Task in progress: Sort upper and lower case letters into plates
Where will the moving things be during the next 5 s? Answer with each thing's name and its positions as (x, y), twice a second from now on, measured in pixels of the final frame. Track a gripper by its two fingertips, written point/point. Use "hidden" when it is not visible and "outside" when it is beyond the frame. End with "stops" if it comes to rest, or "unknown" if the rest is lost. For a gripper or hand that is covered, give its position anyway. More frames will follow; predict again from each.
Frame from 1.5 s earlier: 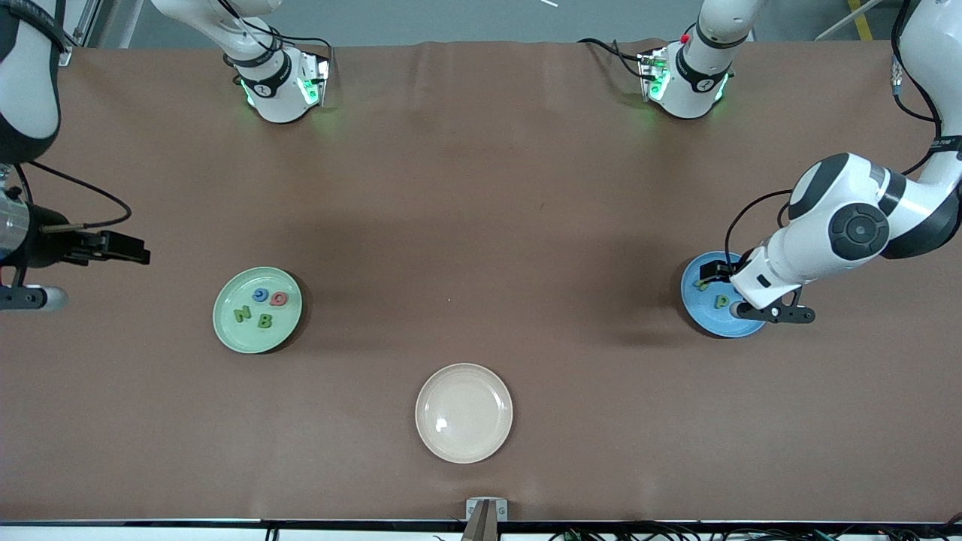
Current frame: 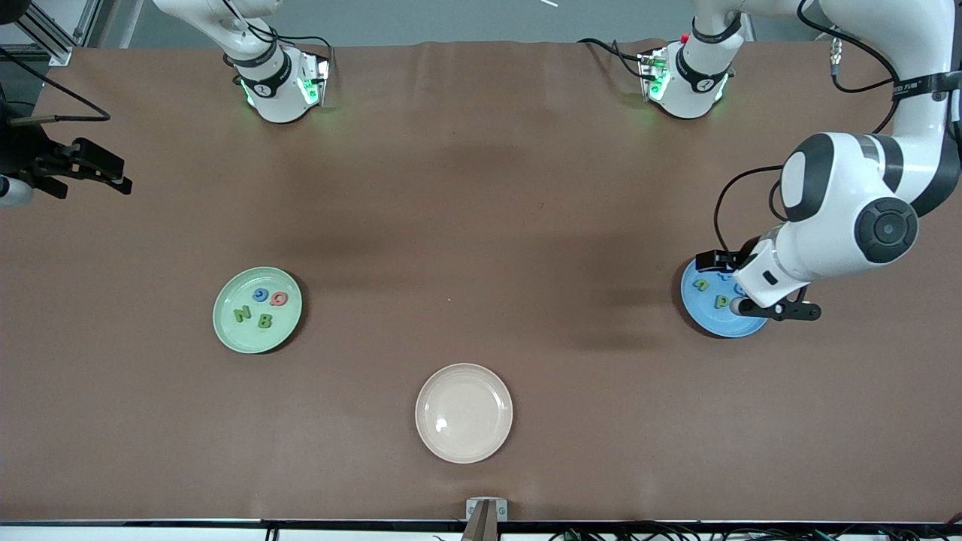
robot's left gripper: (701, 268)/(747, 271) (722, 269)/(767, 271) (750, 253)/(799, 256) (833, 209)/(892, 206) (838, 190)/(900, 187) (832, 200)/(893, 197) (824, 207)/(883, 204) (824, 207)/(883, 204) (827, 207)/(886, 204) (816, 208)/(876, 206) (813, 207)/(874, 206)
robot's right gripper: (70, 194)/(129, 189) (61, 185)/(121, 180) stops

